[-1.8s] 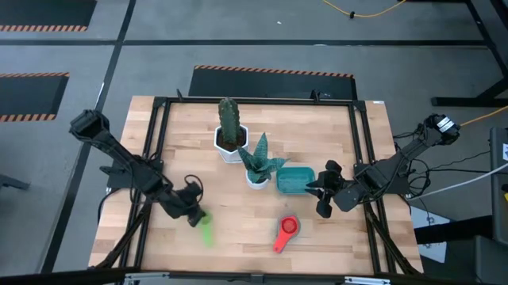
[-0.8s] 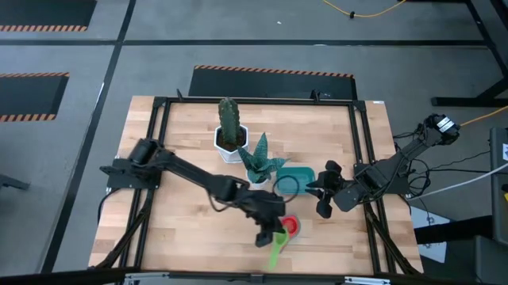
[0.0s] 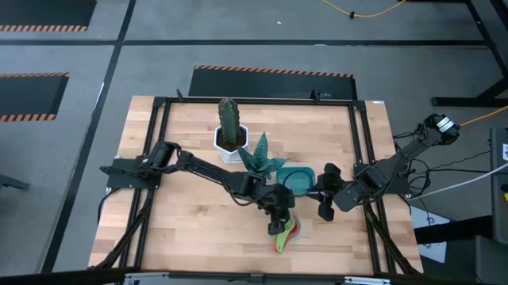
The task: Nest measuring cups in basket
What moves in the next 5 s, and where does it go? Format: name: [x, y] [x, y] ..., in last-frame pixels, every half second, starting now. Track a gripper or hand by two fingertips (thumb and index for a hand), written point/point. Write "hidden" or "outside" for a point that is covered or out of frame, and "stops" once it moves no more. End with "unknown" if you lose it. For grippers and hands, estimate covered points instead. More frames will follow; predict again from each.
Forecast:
robot's left gripper: [289, 219]/[289, 219] [289, 218]/[289, 220] [289, 218]/[289, 220] [291, 212]/[291, 218] [295, 210]/[295, 215] [273, 197]/[272, 203] [238, 188]/[237, 194] [221, 173]/[221, 179] stops

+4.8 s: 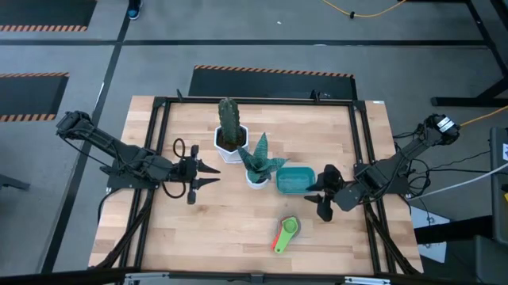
green measuring cup: [287, 233] [287, 233] [287, 233] [287, 233] [287, 233] [287, 233] [284, 228] [282, 225] [282, 223] [285, 221] [288, 218]
red measuring cup: [285, 232] [285, 232] [285, 232] [285, 232] [285, 232] [284, 232] [282, 228] [280, 224] [280, 223] [283, 221] [286, 218]
grey measuring cup: [287, 230] [287, 230] [287, 230] [287, 230] [287, 230] [286, 230] [284, 226] [281, 222] [281, 221] [284, 219] [286, 217]
robot's left gripper: [221, 173]/[221, 179] [221, 173]/[221, 179] [221, 173]/[221, 179] [221, 173]/[221, 179] [221, 173]/[221, 179] [223, 181]/[222, 187] [237, 209]/[236, 214] [255, 223]/[255, 228] [272, 230]/[272, 235] [279, 227]/[279, 232] [281, 223]/[281, 227]
robot's right gripper: [305, 197]/[306, 190] [306, 210]/[309, 191] [309, 231]/[315, 219] [301, 253]/[308, 243] [290, 250]/[299, 244] [284, 244]/[292, 239] [283, 242]/[291, 237] [278, 232]/[287, 228] stops

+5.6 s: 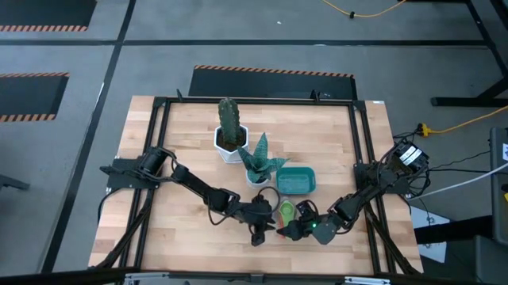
robot's left gripper: [276, 224]/[276, 229] [279, 215]/[280, 219] [279, 217]/[280, 222] [281, 217]/[282, 222] [282, 216]/[283, 220] [287, 221]/[288, 225] [285, 221]/[286, 226] [284, 223]/[284, 228] [283, 224]/[284, 228] [274, 229]/[274, 233] [275, 223]/[275, 228]

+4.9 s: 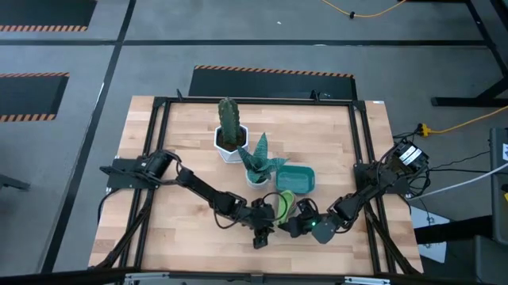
passer-by's hand: outside [87, 176]/[87, 190] [118, 46]/[117, 59] outside outside outside outside outside outside outside outside
robot's left gripper: [274, 227]/[274, 231] [276, 217]/[277, 221] [277, 216]/[278, 220] [283, 215]/[284, 220] [282, 218]/[283, 223] stops
robot's right gripper: [279, 227]/[282, 226] [279, 226]/[282, 224] [279, 227]/[282, 226] [279, 229]/[283, 228] [280, 231]/[283, 230] [281, 235]/[285, 233] [281, 235]/[285, 233] [281, 235]/[285, 234] [282, 233]/[286, 232] [279, 232]/[285, 229] [282, 239]/[290, 233]

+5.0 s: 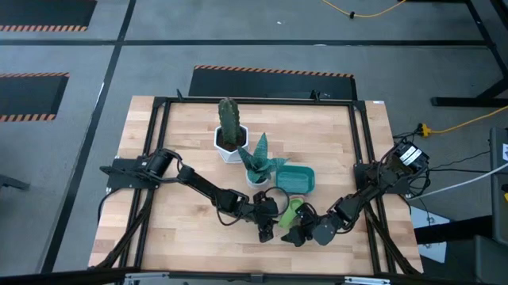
robot's right gripper: [282, 239]/[290, 233] [285, 245]/[294, 240] [292, 241]/[298, 238] [284, 229]/[292, 227] [280, 220]/[287, 219] stops

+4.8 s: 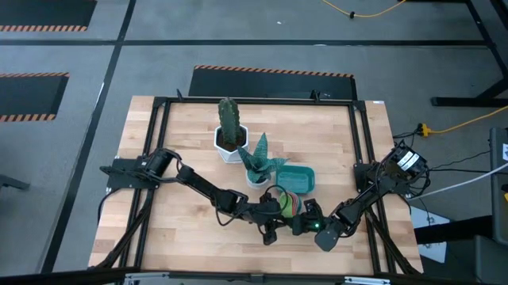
green measuring cup: [286, 207] [287, 211] [292, 208] [298, 190] [299, 187] [298, 185] [299, 184] [299, 182] [298, 184] stops
red measuring cup: [291, 207] [292, 211] [297, 208] [302, 190] [303, 187] [302, 185] [303, 184] [304, 183] [303, 185] stops
grey measuring cup: [294, 207] [294, 211] [298, 208] [303, 191] [304, 187] [304, 185] [305, 184] [305, 184] [304, 185] stops
robot's left gripper: [287, 218]/[287, 223] [286, 224]/[286, 229] [285, 233]/[284, 238] stops
robot's right gripper: [281, 219]/[283, 218] [283, 224]/[285, 223] [288, 223]/[289, 223] [292, 204]/[294, 204] [294, 196]/[295, 197] [292, 196]/[293, 197] [293, 192]/[294, 192] [293, 192]/[295, 192] [293, 196]/[294, 196] [292, 196]/[294, 196] [292, 203]/[294, 203]

